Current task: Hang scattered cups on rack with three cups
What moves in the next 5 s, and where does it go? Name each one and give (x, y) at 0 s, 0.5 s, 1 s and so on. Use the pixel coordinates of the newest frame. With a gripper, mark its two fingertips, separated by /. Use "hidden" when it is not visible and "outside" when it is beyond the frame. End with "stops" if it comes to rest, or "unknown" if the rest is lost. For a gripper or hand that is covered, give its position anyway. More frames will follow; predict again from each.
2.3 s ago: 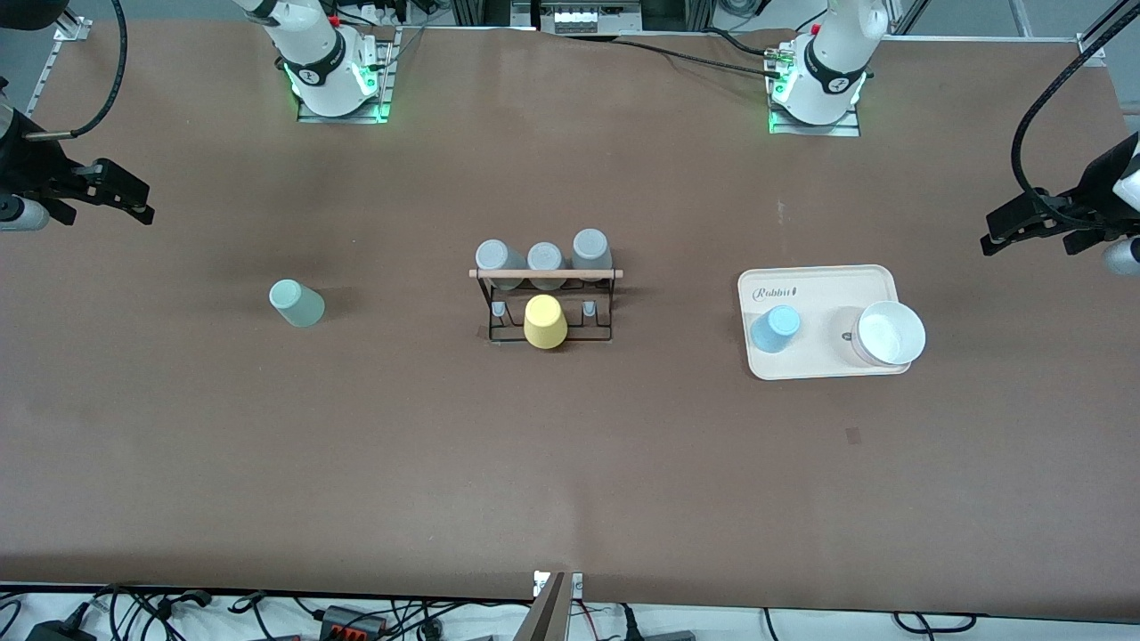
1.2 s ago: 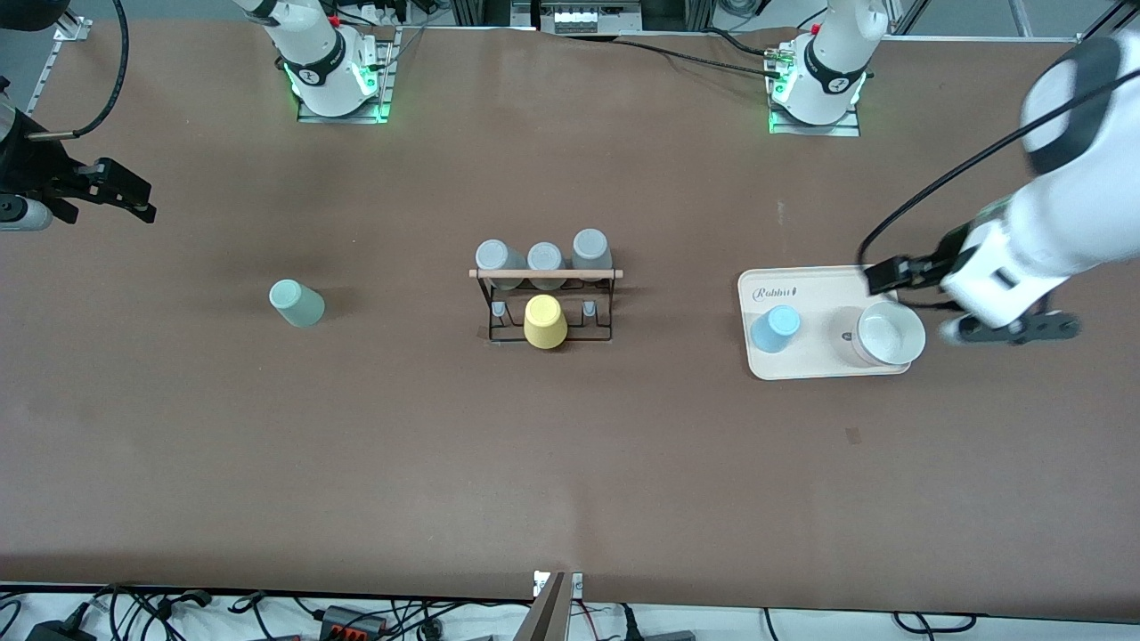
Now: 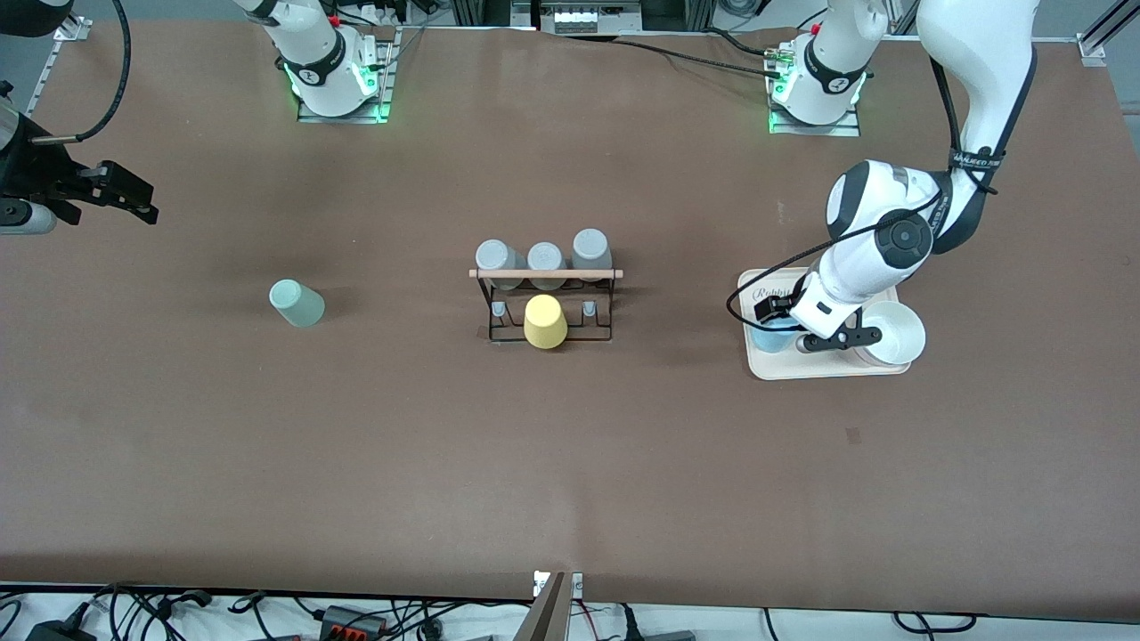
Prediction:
light blue cup: (775, 328) (775, 328) (772, 329) (726, 329) (680, 328) (622, 319) (598, 310) stops
robot's left gripper: (763, 320)/(810, 314) (762, 323)/(803, 317) (768, 325)/(799, 321) (763, 343)/(797, 334) (672, 319)/(706, 304) (608, 311)/(642, 294) (582, 297)/(614, 280) (576, 308)/(607, 291) (575, 310)/(607, 293) (580, 322)/(617, 300) (693, 348)/(734, 324)
robot's right gripper: (81, 218)/(152, 218) (92, 227)/(160, 227) (109, 241)/(175, 240) (113, 249)/(180, 248) (126, 256)/(192, 254) (134, 260)/(198, 258) (142, 264)/(205, 261) (144, 261)/(207, 259) (147, 265)/(209, 263) (161, 277)/(220, 275) (189, 283)/(244, 283)

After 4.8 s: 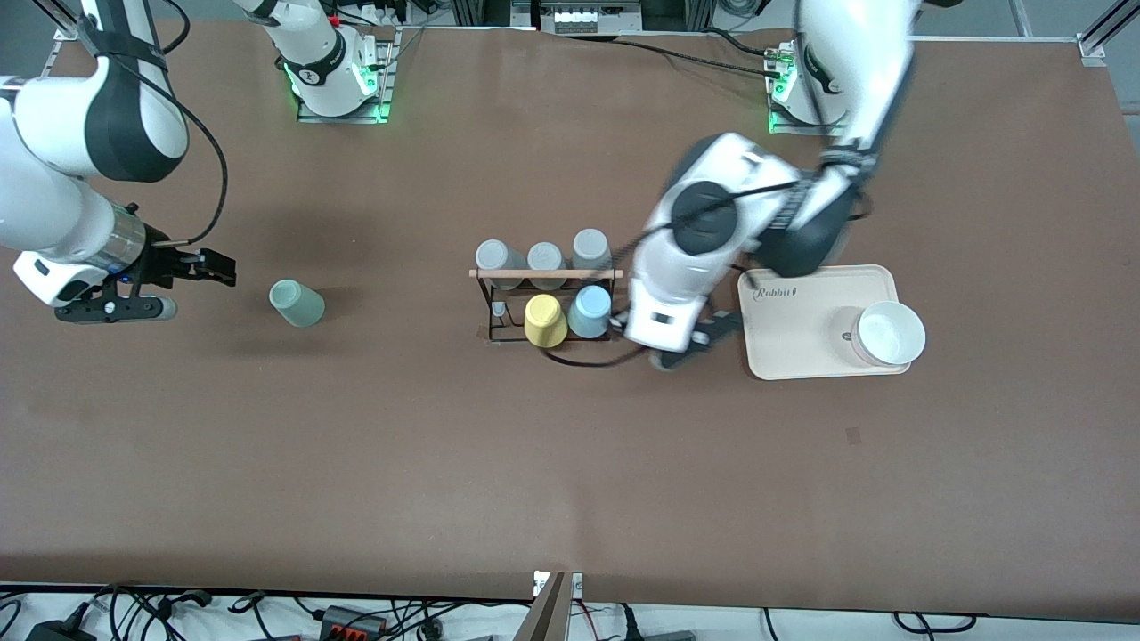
mint green cup: (296, 303) (296, 303) (296, 303) (296, 303) (296, 303) (321, 305) (351, 307) (424, 303) (477, 302) (493, 309) (500, 314)
robot's left gripper: (625, 332)/(664, 309) (757, 354)/(801, 329) (878, 333)/(935, 317) (948, 273)/(1020, 267) (959, 227)/(1035, 224) (968, 223)/(1044, 220) (975, 218)/(1051, 214) (958, 224)/(1032, 222) (960, 227)/(1035, 224) (969, 230)/(1044, 226) (979, 232)/(1055, 226)
robot's right gripper: (172, 282)/(230, 280) (211, 290)/(264, 290) (244, 309)/(293, 308) (261, 305)/(308, 305) (266, 302)/(312, 302) (267, 304)/(301, 304) (283, 306)/(324, 302) (412, 289)/(451, 294) (454, 291)/(491, 298) (471, 300)/(507, 307) (477, 306)/(512, 313)

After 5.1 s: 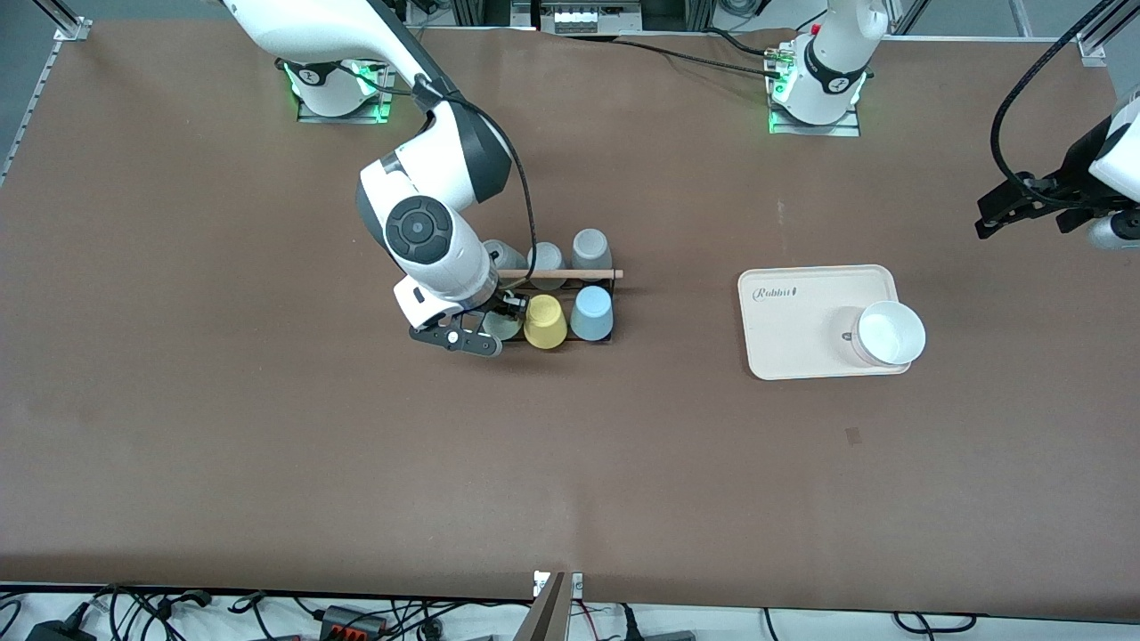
robot's right gripper: (477, 307)/(512, 315) (476, 309)/(512, 317) (459, 316)/(510, 329) (362, 322)/(420, 336) (213, 339)/(278, 348) (56, 318)/(127, 321) (33, 299)/(110, 297) (73, 264)/(143, 263) (80, 251)/(148, 250) stops

